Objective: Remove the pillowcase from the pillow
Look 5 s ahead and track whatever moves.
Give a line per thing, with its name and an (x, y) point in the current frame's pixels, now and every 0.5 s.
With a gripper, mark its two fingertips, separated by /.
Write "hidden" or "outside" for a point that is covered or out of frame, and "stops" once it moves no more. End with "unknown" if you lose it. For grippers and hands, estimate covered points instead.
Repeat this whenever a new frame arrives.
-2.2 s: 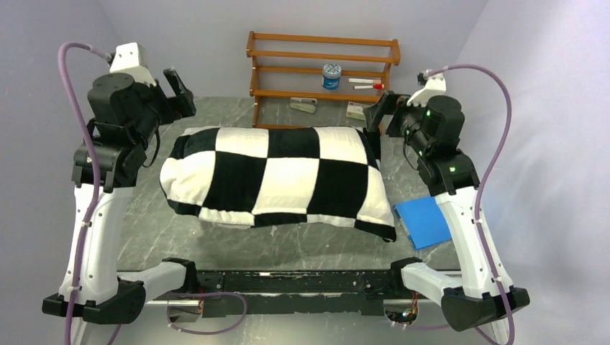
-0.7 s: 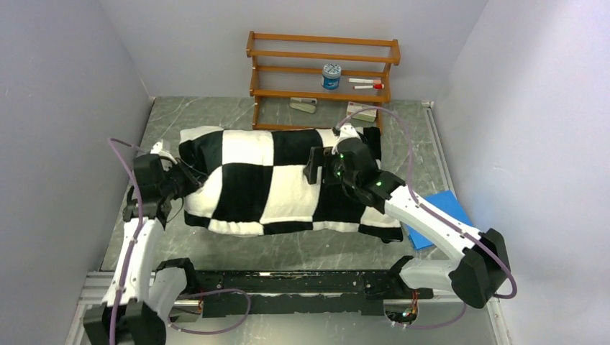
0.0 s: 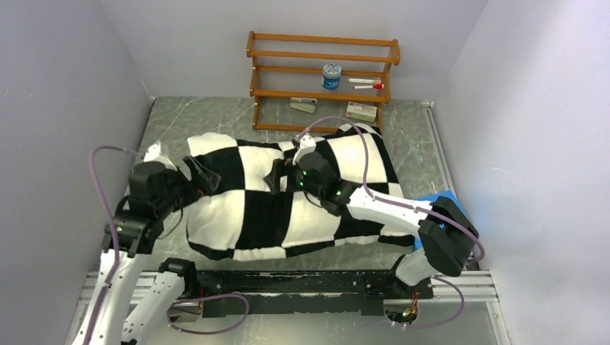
pillow in checkered pillowcase: (295, 195) (294, 201) (296, 201) (296, 202) (293, 202) (291, 204) (291, 203) (291, 199) (293, 182) (296, 176) (309, 196)
robot's left gripper: (196, 189)/(220, 176) (207, 177)/(224, 164) (224, 172)/(225, 171) (220, 178)/(221, 178) (187, 133)/(214, 130) (262, 157)/(281, 163) (277, 170)/(278, 171) (274, 152)/(275, 153) (281, 118)/(282, 119) (281, 190)/(282, 191) (305, 230)/(308, 235)
robot's right gripper: (266, 183)/(288, 177) (263, 206)/(285, 199) (319, 186)/(348, 187) (295, 177)/(322, 174) (296, 186)/(319, 186) (300, 192)/(321, 192) (309, 191)/(333, 194) (314, 244)/(334, 240) (295, 187)/(318, 188) (324, 179)/(346, 185) (309, 140)/(337, 141)

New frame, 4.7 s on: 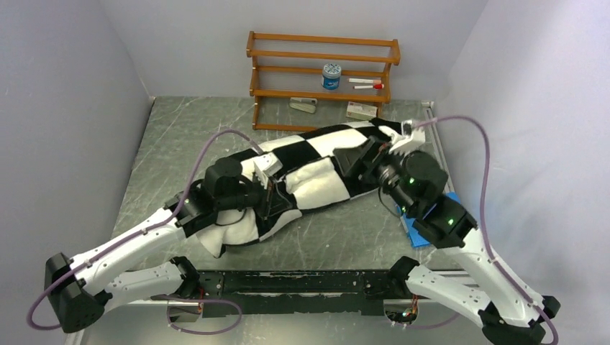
pillow in checkered pillowcase: (302, 183) (314, 207) (315, 211) (316, 214) (318, 216) (323, 217) (332, 217) (337, 217) stops
robot's left gripper: (292, 204)/(293, 205) (297, 221)/(306, 241) (256, 215)/(275, 218) (268, 219)/(269, 219) (299, 242)/(301, 243) (259, 230)/(277, 231) (256, 229)/(258, 229) (254, 232)/(255, 232) (250, 230)/(254, 229) (230, 192)/(259, 191) (224, 187)/(249, 186)
robot's right gripper: (334, 150)/(357, 152) (309, 180)/(333, 180) (311, 182)/(333, 183) (304, 186)/(326, 183) (269, 196)/(290, 184) (295, 186)/(295, 186) (321, 176)/(321, 176) (283, 196)/(297, 189) (327, 172)/(327, 172) (307, 186)/(307, 186) (306, 191)/(307, 191)

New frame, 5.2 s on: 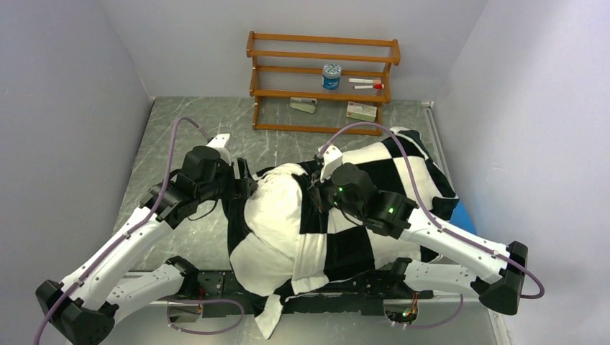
pillow in checkered pillowcase: (337, 218) (329, 210) (317, 194) (319, 193) (320, 193) (320, 193) (320, 192) (320, 191) (320, 190) (322, 192) (324, 195)
robot's left gripper: (235, 184)/(257, 184) (236, 182)/(237, 182) (236, 153)/(237, 153) (235, 170)/(236, 170) (226, 167)/(227, 167) (201, 188)/(227, 180) (231, 218)/(242, 213) (225, 213)/(225, 213) (231, 215)/(231, 215) (218, 210)/(230, 206) (228, 179)/(248, 175)
robot's right gripper: (306, 192)/(307, 191) (311, 163)/(311, 163) (316, 154)/(318, 153) (274, 206)/(292, 195) (320, 191)/(320, 191) (303, 197)/(304, 197) (301, 197)/(301, 197) (326, 183)/(326, 183) (287, 164)/(306, 156) (285, 156)/(285, 155) (296, 183)/(297, 183)

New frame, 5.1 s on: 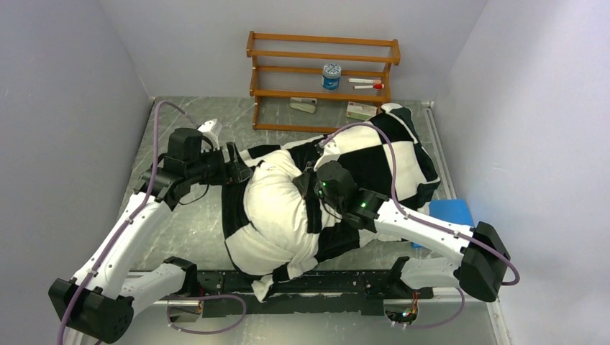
pillow in checkered pillowcase: (324, 196) (325, 196) (324, 194) (323, 192) (323, 192) (324, 193) (323, 190) (324, 183) (324, 178) (322, 174) (324, 180)
robot's left gripper: (232, 174)/(252, 172) (241, 171)/(242, 171) (235, 164)/(236, 164) (237, 165)/(238, 165) (238, 167)/(239, 167) (232, 166)/(232, 165) (213, 182)/(229, 175) (231, 189)/(246, 182) (244, 191)/(245, 190) (236, 172)/(237, 171) (230, 182)/(242, 175)
robot's right gripper: (295, 183)/(296, 183) (302, 177)/(303, 177) (309, 164)/(310, 165) (286, 168)/(301, 156) (256, 200)/(266, 176) (276, 174)/(277, 173) (280, 170)/(280, 170) (268, 150)/(269, 150) (293, 166)/(308, 158) (287, 175)/(304, 172) (300, 200)/(300, 200)

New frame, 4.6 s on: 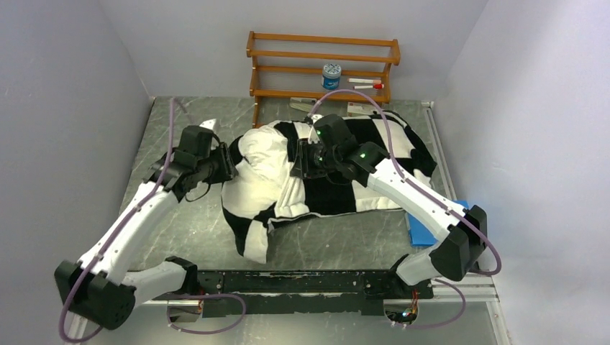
robot's left gripper: (228, 174)/(238, 172) (241, 190)/(254, 182) (255, 213)/(269, 204) (261, 206)/(265, 202) (252, 218)/(252, 217) (254, 221)/(255, 220) (253, 220)/(254, 220) (249, 217)/(249, 216) (248, 218)/(248, 217) (243, 202)/(257, 195) (237, 209)/(238, 209)
robot's right gripper: (292, 173)/(298, 172) (299, 200)/(299, 200) (298, 199)/(298, 199) (298, 199)/(298, 199) (298, 196)/(299, 196) (278, 198)/(286, 181) (265, 212)/(267, 186) (267, 180)/(268, 180) (285, 173)/(286, 173) (282, 184)/(283, 184) (285, 177)/(285, 177)

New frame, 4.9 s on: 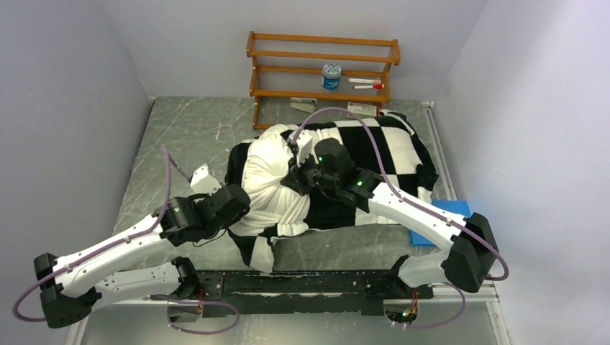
pillow in checkered pillowcase: (327, 180) (327, 185) (327, 187) (326, 185) (329, 183) (336, 181) (339, 183) (340, 186) (341, 189) stops
robot's left gripper: (238, 208)/(239, 208) (244, 222)/(244, 221) (245, 228)/(246, 227) (244, 227)/(245, 226) (247, 215)/(248, 214) (260, 217)/(262, 215) (231, 192)/(251, 181) (251, 181)/(252, 181) (252, 183)/(253, 183) (252, 184)/(252, 184) (237, 183)/(237, 182)
robot's right gripper: (283, 180)/(283, 180) (283, 189)/(285, 186) (271, 218)/(274, 186) (260, 215)/(263, 193) (277, 173)/(278, 172) (288, 179)/(288, 179) (294, 223)/(294, 222) (291, 222)/(295, 210) (264, 176)/(278, 150) (279, 180)/(279, 179) (286, 195)/(286, 195)

